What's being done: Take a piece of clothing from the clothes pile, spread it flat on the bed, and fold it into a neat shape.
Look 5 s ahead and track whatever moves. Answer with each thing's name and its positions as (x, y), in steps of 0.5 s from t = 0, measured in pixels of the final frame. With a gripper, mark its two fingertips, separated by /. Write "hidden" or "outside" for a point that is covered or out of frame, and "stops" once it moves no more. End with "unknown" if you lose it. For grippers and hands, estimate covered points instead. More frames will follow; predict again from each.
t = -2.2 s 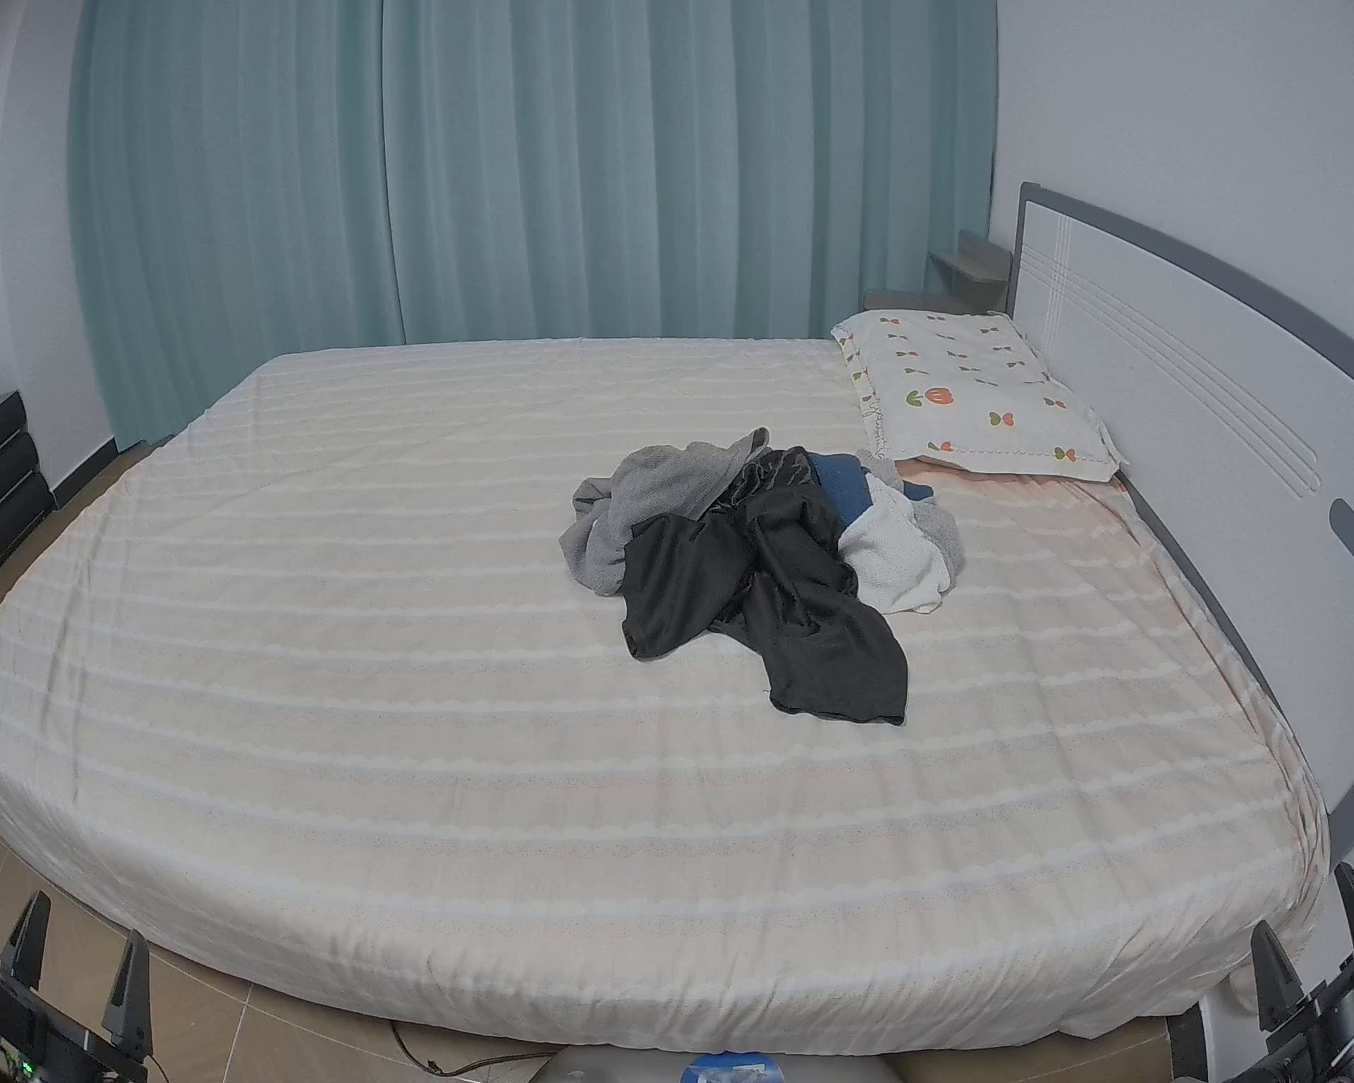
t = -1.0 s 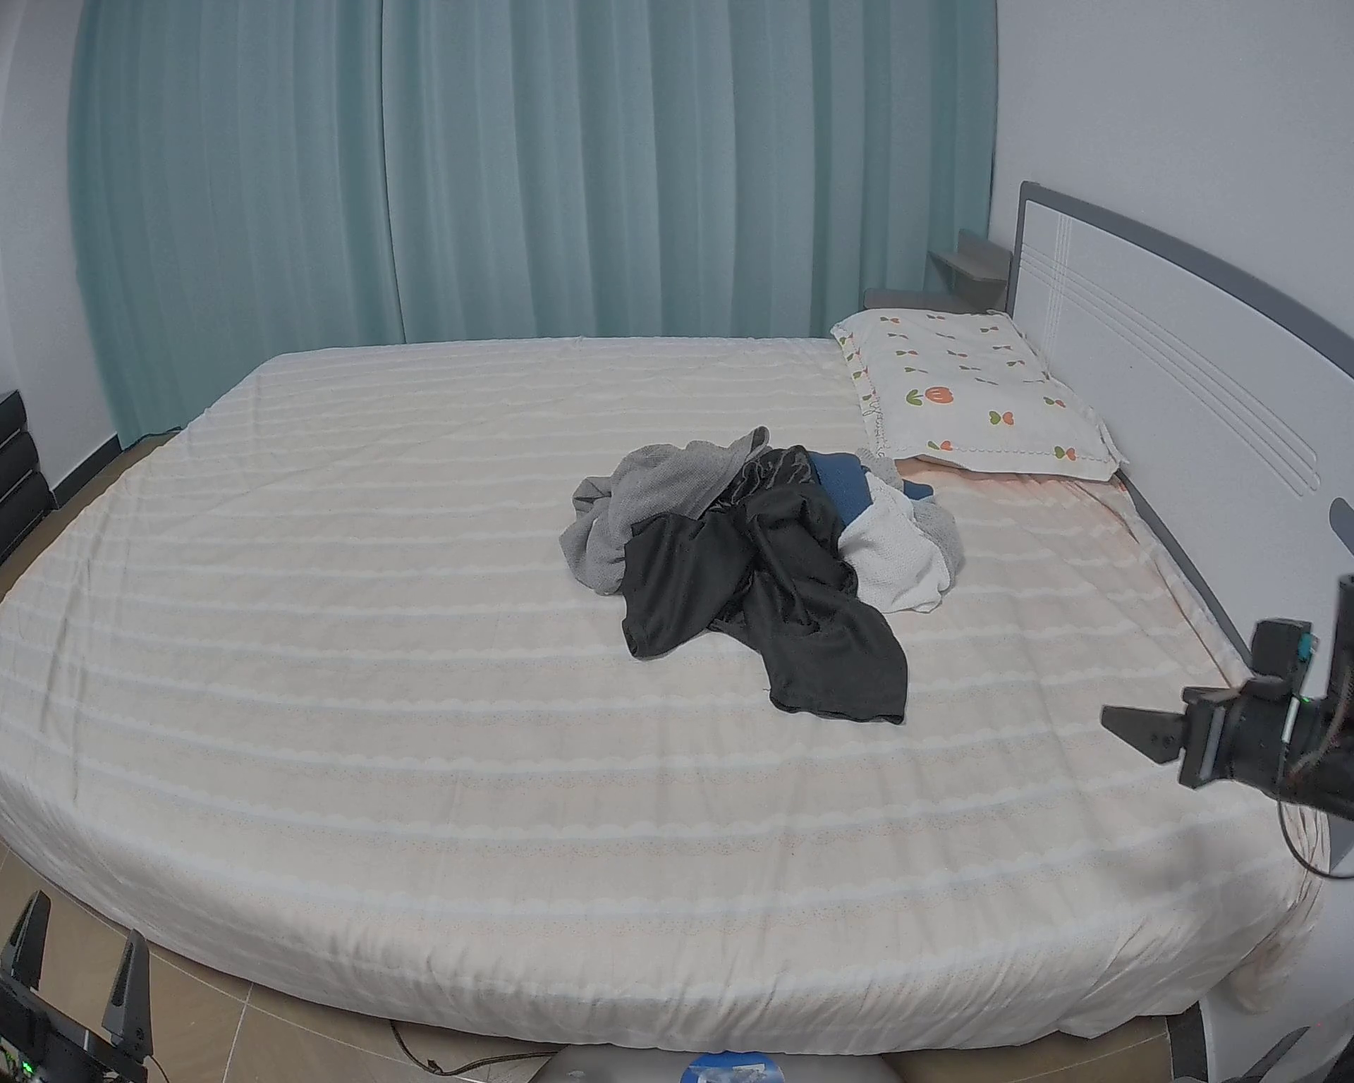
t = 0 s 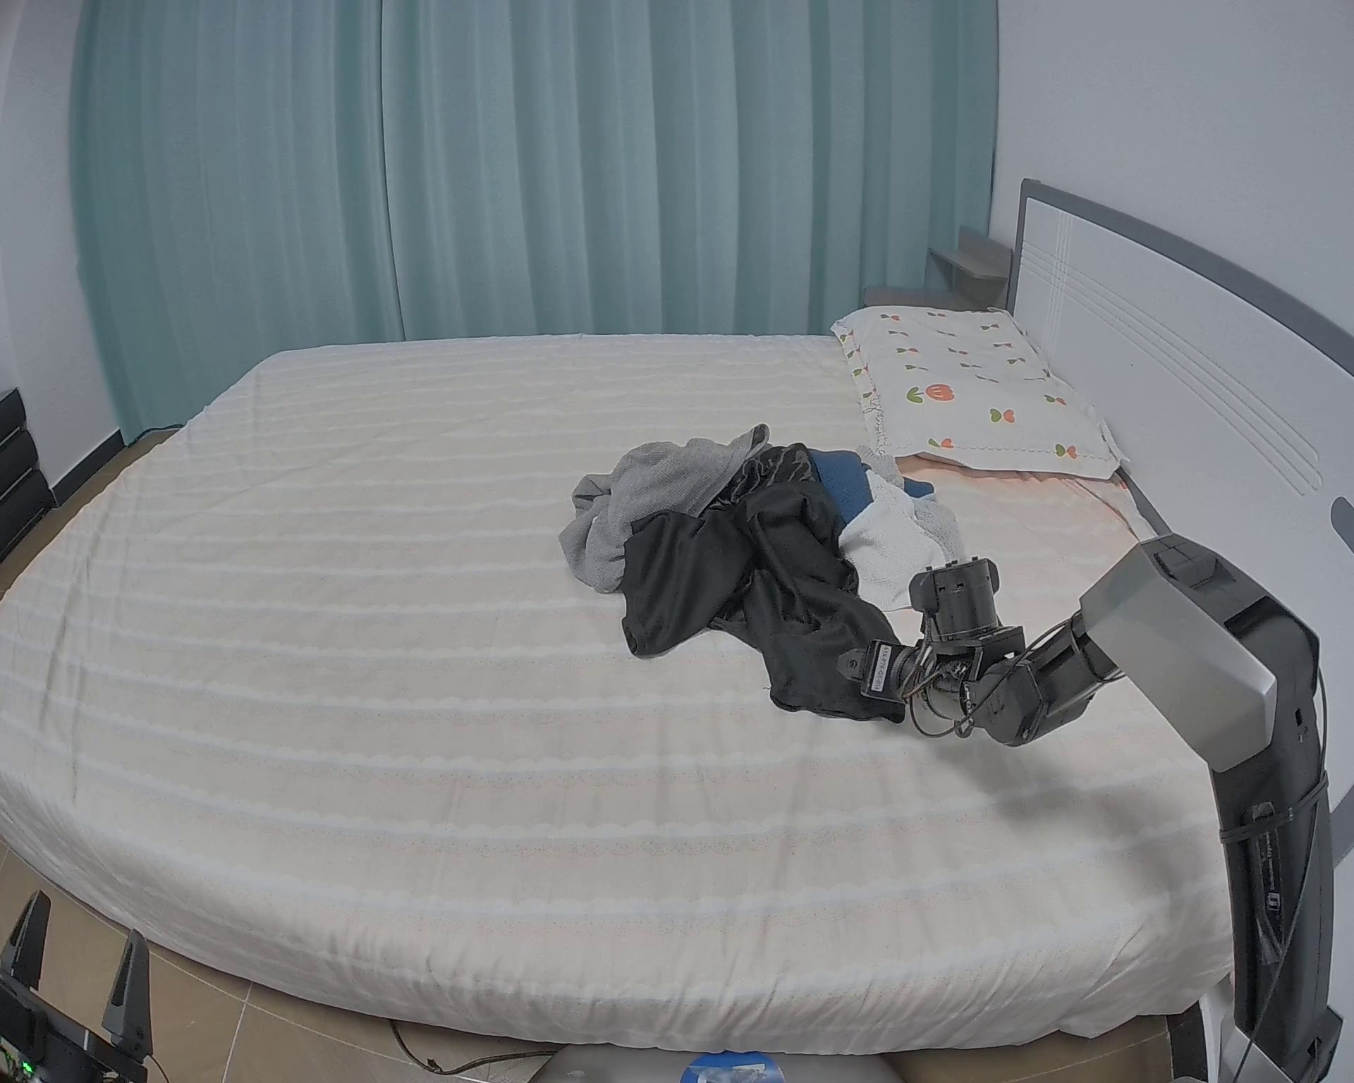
black T-shirt: (770, 599) (770, 599) (766, 597) (775, 611) (801, 622) (853, 629) (885, 626) stops
robot's left gripper: (50, 898)/(140, 937) (49, 898)/(140, 937) (50, 898)/(140, 937) (49, 898)/(140, 937) (51, 898)/(141, 938) (17, 855)/(98, 903) (145, 828)/(245, 907) (343, 814)/(447, 881) (537, 781)/(641, 820) (621, 731)/(718, 759) (645, 710)/(694, 720)
robot's right gripper: (846, 659)/(926, 676) (833, 662)/(909, 682) (852, 671)/(856, 673) (864, 699)/(868, 703) (889, 657)/(892, 661) (959, 508)/(960, 513) (1000, 456)/(1001, 463) (1003, 452)/(1004, 459) (998, 445)/(999, 452) stops

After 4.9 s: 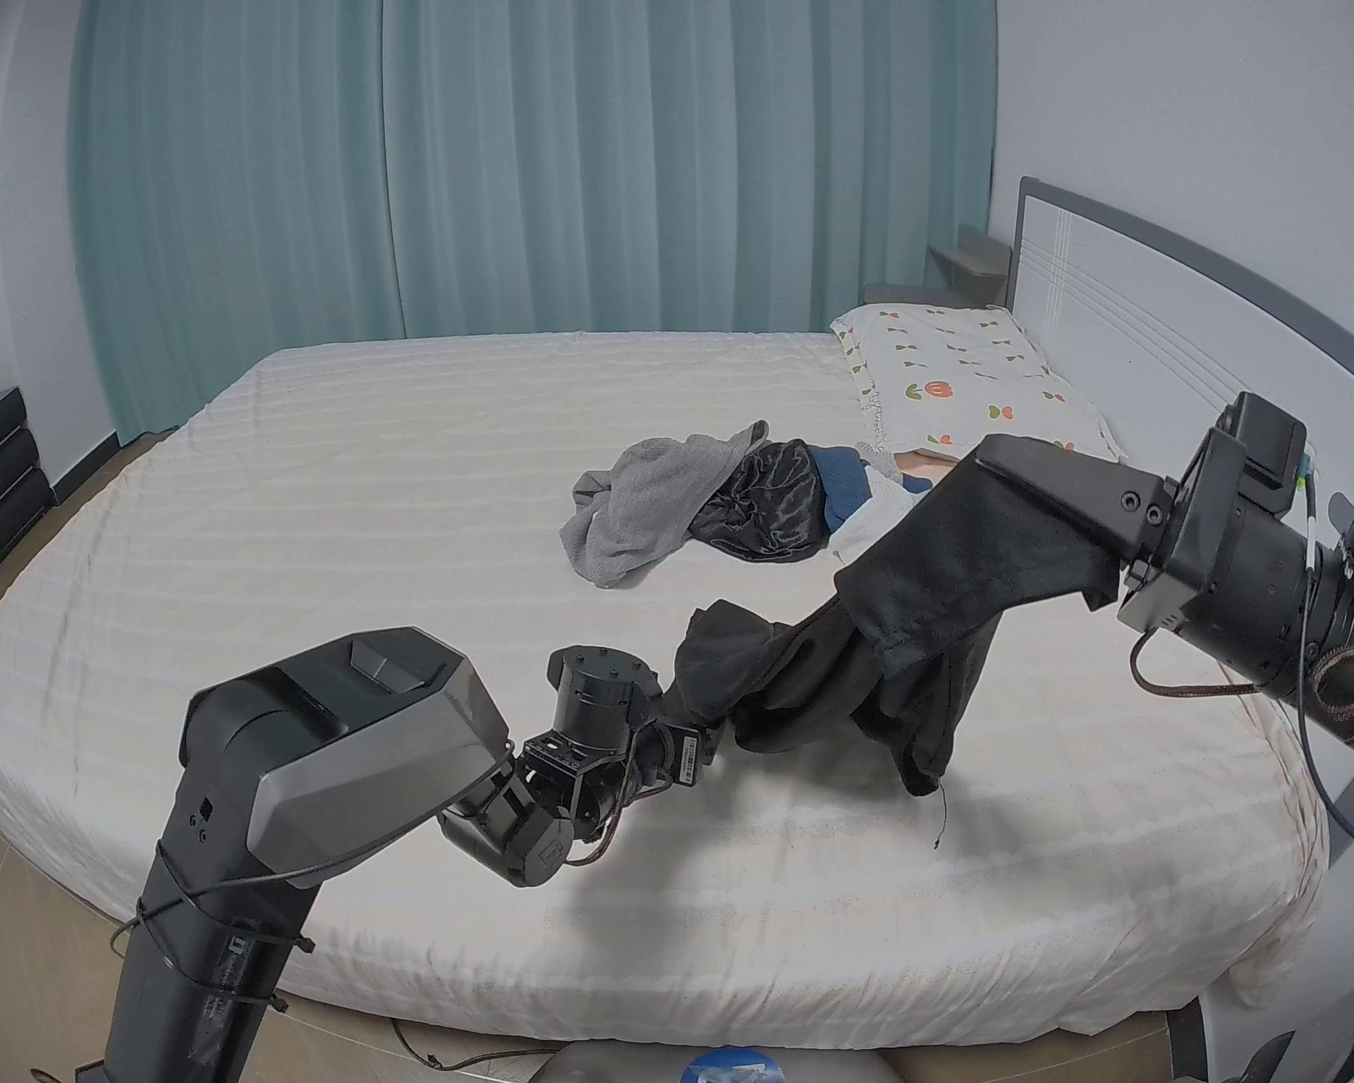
black T-shirt: (886, 622) (876, 641) (838, 635) (787, 628) (750, 747) (746, 769) (738, 753) (746, 745) (774, 747) (790, 753) (791, 761)
robot's left gripper: (632, 704)/(715, 723) (632, 709)/(637, 710) (539, 622)/(545, 621) (437, 537)/(443, 534) (490, 694)/(496, 691) (516, 763)/(522, 760) (518, 758)/(523, 755) (505, 740)/(510, 736) (490, 740)/(494, 737) (483, 742)/(488, 738) (474, 743)/(478, 739)
robot's right gripper: (992, 441)/(993, 447) (981, 459)/(982, 465) (983, 388)/(985, 394) (980, 346)/(983, 352) (947, 595)/(951, 599) (929, 660)/(933, 664) (922, 672)/(926, 676) (922, 665)/(926, 669) (923, 652)/(927, 656) (913, 659)/(918, 663) (898, 644)/(903, 648)

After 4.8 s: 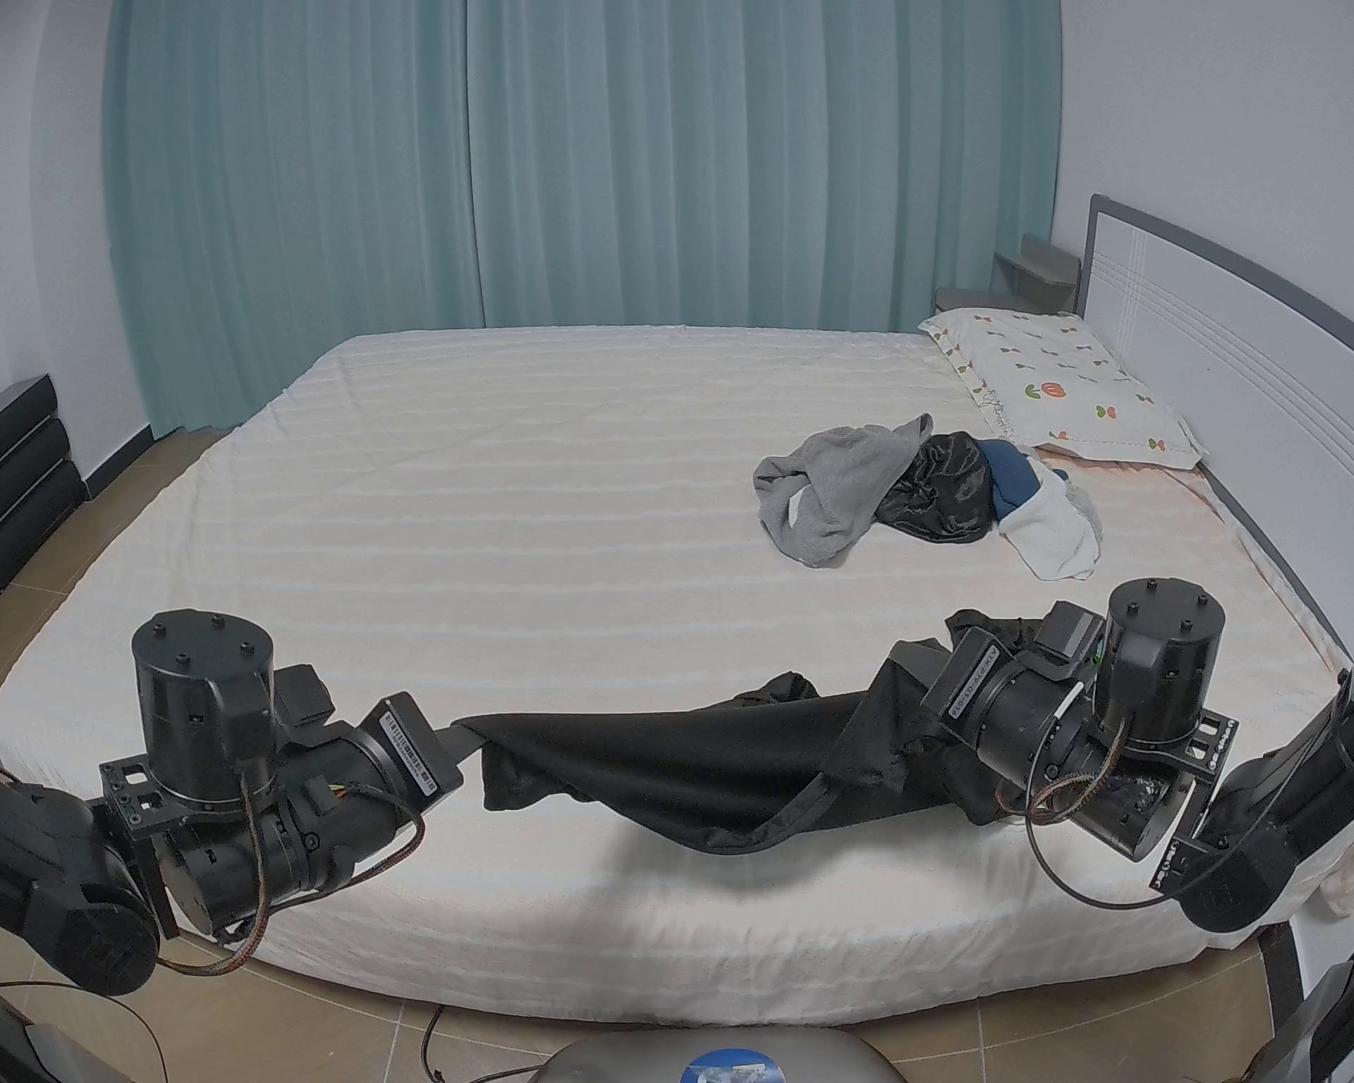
black T-shirt: (793, 757) (787, 768) (787, 772) (789, 783) (787, 761) (766, 645) (759, 640) (751, 692) (742, 759) (738, 783) (736, 819)
robot's left gripper: (476, 742)/(481, 738) (467, 743)/(472, 739) (458, 738)/(463, 734) (440, 777)/(444, 773) (399, 783)/(404, 779) (297, 635)/(300, 630) (385, 491)/(390, 484) (477, 459)/(482, 454) (527, 538)/(531, 534) (518, 552)/(521, 548) (510, 646)/(565, 596)
robot's right gripper: (901, 647)/(906, 651) (896, 642)/(900, 646) (901, 641)/(905, 644) (941, 634)/(945, 638) (1030, 601)/(1033, 605) (1237, 379)/(1238, 385) (1130, 276)/(1133, 281) (1012, 338)/(1016, 342) (963, 442)/(967, 445) (948, 497)/(952, 500) (903, 556)/(963, 593)

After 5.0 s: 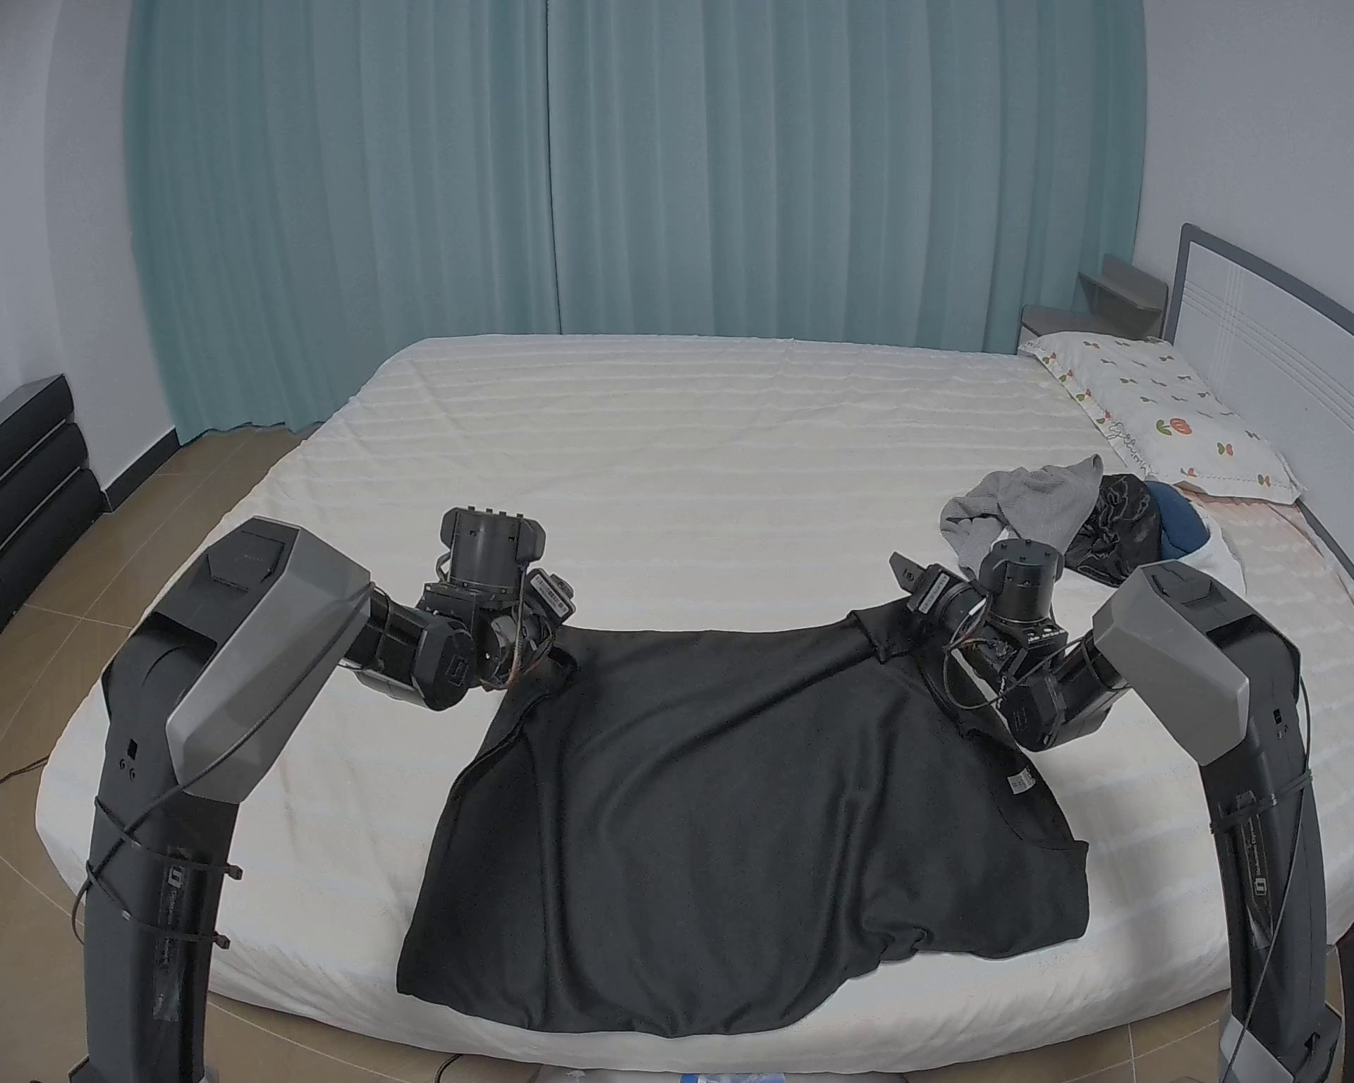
black T-shirt: (736, 819) (736, 819) (737, 813) (738, 783) (738, 772) (702, 772) (691, 791) (679, 810) stops
robot's left gripper: (510, 646)/(565, 596) (473, 703)/(539, 643) (440, 757)/(503, 687) (434, 811)/(494, 735) (432, 850)/(491, 773) (433, 857)/(493, 781) (427, 853)/(487, 776) (426, 851)/(485, 775) (421, 847)/(479, 770) (416, 842)/(473, 764) (407, 833)/(461, 753)
robot's right gripper: (903, 556)/(963, 593) (968, 564)/(1022, 609) (998, 620)/(1048, 676) (1010, 673)/(1060, 732) (1006, 694)/(1054, 754) (1002, 701)/(1051, 761) (923, 695)/(980, 749) (834, 677)/(898, 727) (842, 649)/(904, 699) (949, 607)/(1001, 660) (922, 585)/(975, 640)

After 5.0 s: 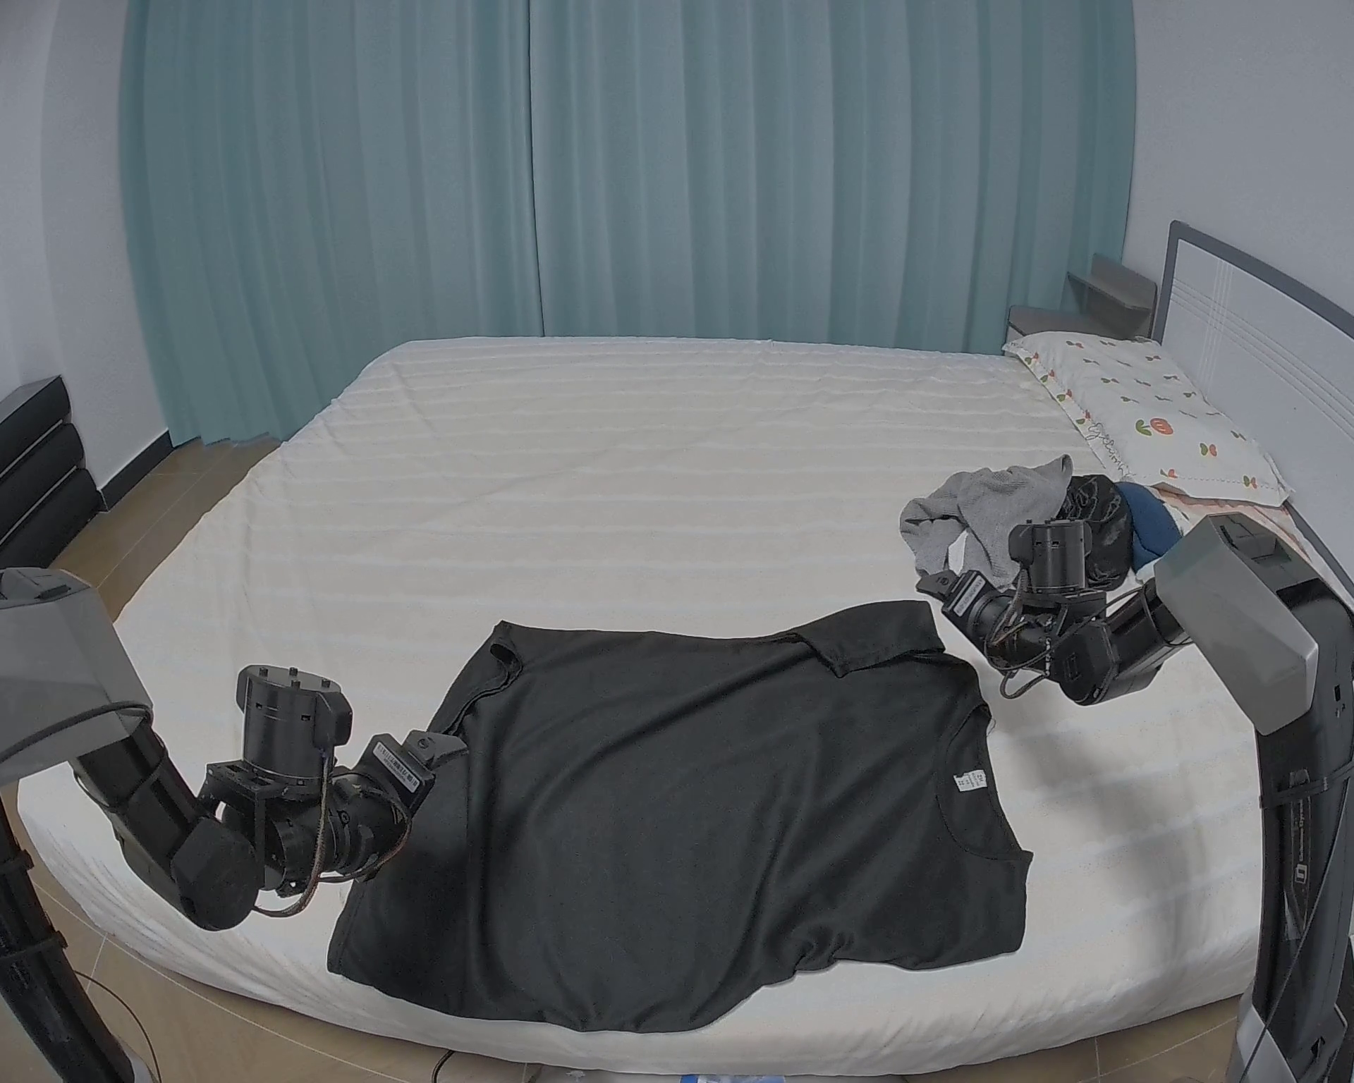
robot's left gripper: (407, 833)/(461, 753) (406, 831)/(459, 751) (406, 830)/(459, 750) (405, 827)/(458, 746) (405, 826)/(457, 745) (402, 813)/(453, 731) (410, 703)/(464, 628) (446, 651)/(507, 590) (463, 665)/(528, 615) (478, 643)/(482, 640) (412, 602)/(416, 599)
robot's right gripper: (922, 585)/(975, 640) (851, 629)/(912, 678) (822, 575)/(878, 624) (827, 494)/(881, 531) (848, 545)/(901, 588) (888, 578)/(937, 632) (943, 595)/(983, 662) (977, 606)/(1007, 680) (983, 617)/(1012, 691) (986, 616)/(1015, 691) (976, 628)/(1007, 699)

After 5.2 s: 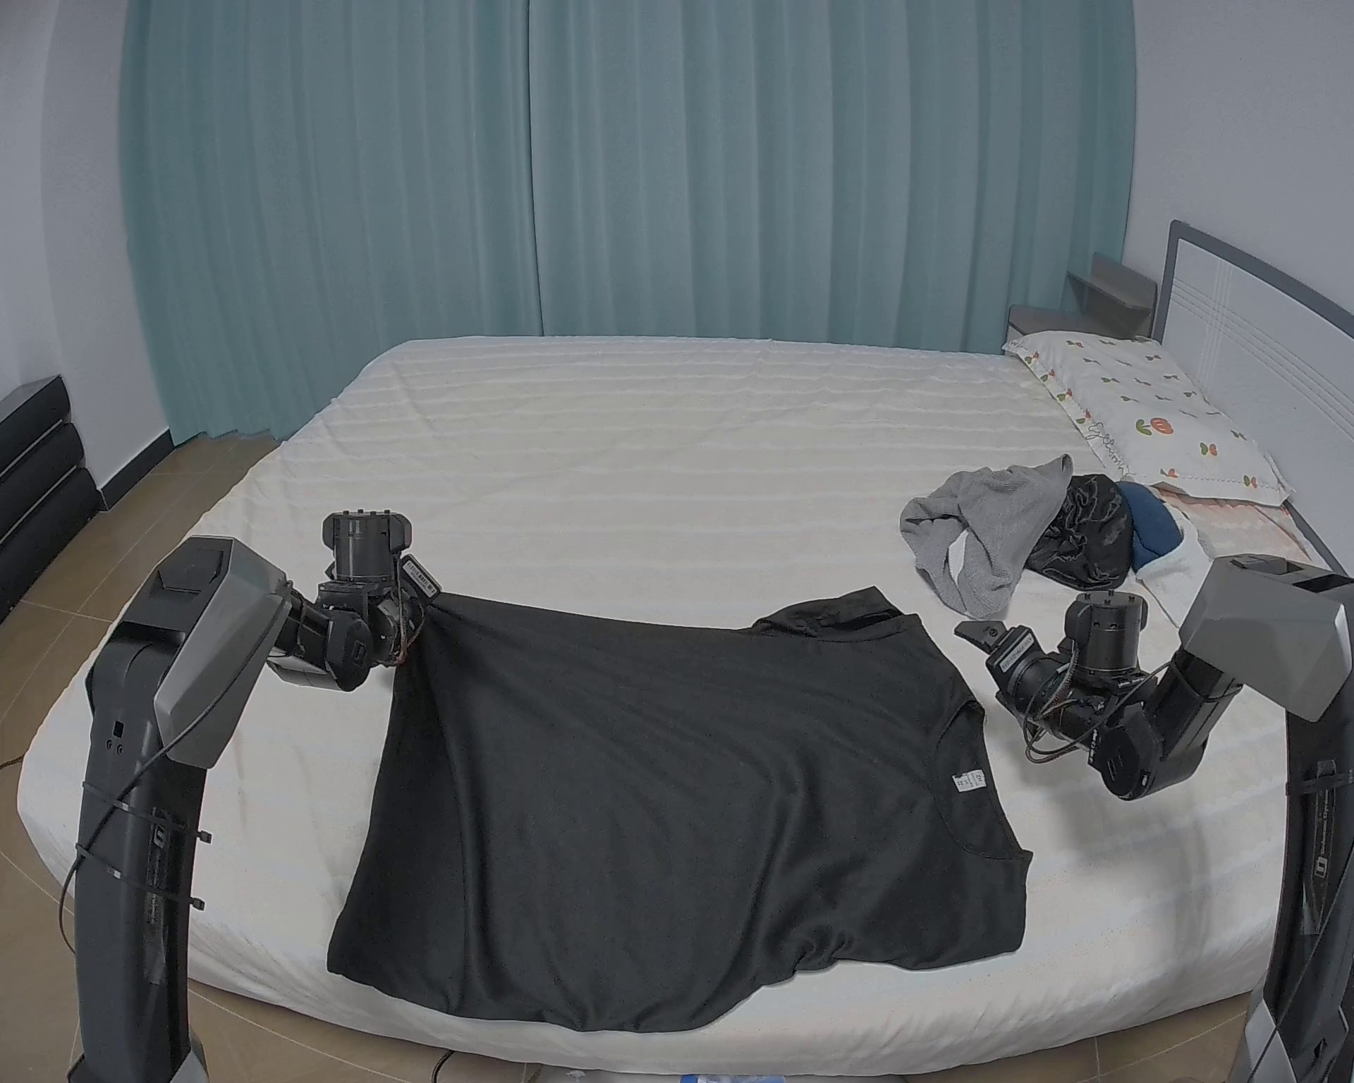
black T-shirt: (666, 806) (666, 806) (666, 806) (668, 800) (670, 792) (671, 789) (671, 788) (678, 754) (683, 729) stops
robot's left gripper: (402, 600)/(405, 596) (408, 602)/(412, 599) (414, 611)/(418, 607) (410, 595)/(414, 592) (407, 597)/(428, 575) (383, 656)/(440, 601) (353, 729)/(414, 664) (342, 897)/(408, 828) (351, 893)/(413, 827) (358, 890)/(418, 835) (370, 834)/(373, 830)
robot's right gripper: (961, 628)/(999, 692) (907, 618)/(957, 668) (891, 618)/(925, 646) (944, 578)/(947, 581) (933, 578)/(951, 596) (936, 600)/(981, 651) (977, 685)/(1024, 742) (1009, 772)/(1050, 832) (1008, 784)/(1050, 843) (1002, 787)/(1045, 846) (967, 793)/(1016, 846)

